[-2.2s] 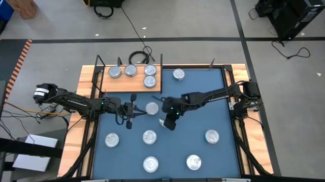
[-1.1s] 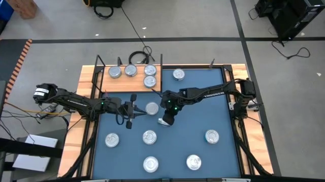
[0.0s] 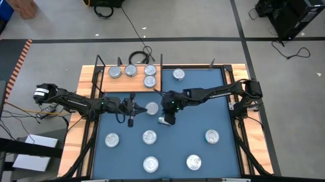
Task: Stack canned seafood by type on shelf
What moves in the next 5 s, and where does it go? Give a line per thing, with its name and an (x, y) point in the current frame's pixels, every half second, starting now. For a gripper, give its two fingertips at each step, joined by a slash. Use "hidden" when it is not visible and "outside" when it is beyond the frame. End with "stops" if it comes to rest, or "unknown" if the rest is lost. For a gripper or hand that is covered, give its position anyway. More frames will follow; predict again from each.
robot's left gripper: (147, 111)/(147, 111) (148, 112)/(148, 113) (148, 112)/(148, 112) (149, 111)/(148, 113) (157, 114)/(155, 119) (162, 114)/(160, 121) (163, 115)/(161, 124) (162, 114)/(162, 124) (161, 113)/(162, 122) (161, 114)/(163, 123) (161, 116)/(163, 125)
robot's right gripper: (162, 115)/(163, 112) (168, 110)/(168, 110) (172, 109)/(172, 109) (184, 106)/(184, 106) (184, 109)/(184, 109) (184, 113)/(184, 113) stops

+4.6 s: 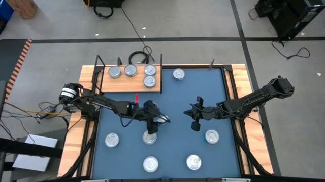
silver can with pale label: (162, 120) (162, 120) (162, 120) (162, 120) (159, 108) (136, 83) (126, 74) (119, 70) (116, 69) stops
robot's left gripper: (160, 114)/(162, 123) (161, 116)/(163, 125) (161, 115)/(163, 124) (161, 117)/(161, 122) (158, 105)/(159, 110) (133, 82)/(136, 86) (115, 68)/(118, 72) (113, 70)/(116, 74) (112, 69)/(115, 73) (112, 68)/(115, 71) (113, 69)/(117, 75)

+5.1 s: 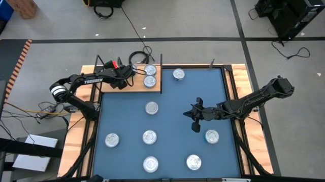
robot's left gripper: (114, 69)/(118, 76) (115, 69)/(119, 76) (115, 70)/(117, 73) (126, 74)/(126, 74) (138, 81)/(138, 81) (145, 94)/(145, 94) (146, 99)/(146, 99) (147, 101)/(147, 101) (147, 101)/(147, 101) (147, 101)/(147, 101) (149, 104)/(149, 104)
robot's right gripper: (184, 115)/(184, 114) (184, 115)/(184, 114) (184, 115)/(184, 115) (184, 116)/(184, 116) (182, 117)/(182, 117) (181, 117)/(181, 116) (177, 114)/(177, 114) (172, 114)/(172, 114) (173, 110)/(173, 109) (177, 100)/(177, 99) (173, 103)/(173, 102)

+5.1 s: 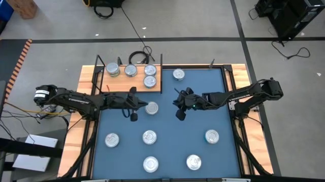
silver can with blue label: (178, 75) (178, 75) hidden hidden hidden (174, 105) (170, 112) (167, 119) (168, 118) (169, 115) (169, 113)
robot's left gripper: (148, 104)/(148, 105) (148, 106)/(148, 106) (149, 105)/(149, 106) (148, 107)/(148, 107) (148, 106)/(148, 107) (148, 106)/(148, 107) (148, 108)/(148, 108) (148, 109)/(148, 110) stops
robot's right gripper: (173, 104)/(174, 102) (176, 89)/(178, 86) (177, 83)/(179, 79) (176, 81)/(178, 78) (178, 83)/(178, 83) (175, 99)/(175, 98) (168, 113)/(168, 113) (168, 120)/(168, 120) (168, 120)/(168, 120) (169, 114)/(169, 114) (169, 112)/(169, 110)

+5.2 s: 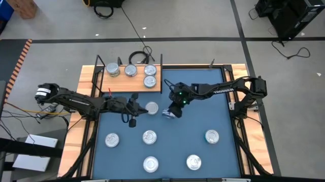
silver can with blue label: (169, 113) (169, 113) (170, 113) (170, 114) (170, 114) (171, 114) (171, 114) (166, 104) (147, 86) (134, 71) (131, 66)
robot's left gripper: (148, 112)/(148, 112) (157, 111)/(157, 112) (163, 111)/(162, 114) (166, 108)/(165, 116) (169, 107)/(167, 115) (170, 108)/(167, 116) (170, 110)/(169, 115) (164, 100)/(164, 105) (141, 83)/(143, 87) (130, 70)/(133, 73) (128, 64)/(130, 67)
robot's right gripper: (168, 112)/(169, 109) (169, 110)/(170, 105) (177, 110)/(178, 104) (178, 113)/(179, 107) stops

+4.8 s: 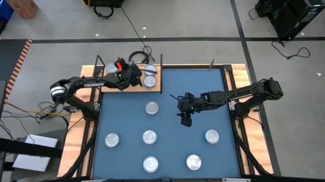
robot's left gripper: (129, 65)/(131, 68) (129, 64)/(131, 68) (128, 66)/(132, 72) (127, 67)/(130, 73) (127, 67)/(130, 74) (133, 71)/(133, 71) (131, 66)/(131, 66) (129, 67)/(129, 67) (130, 70)/(130, 70) (131, 72)/(131, 72) (135, 78)/(135, 78)

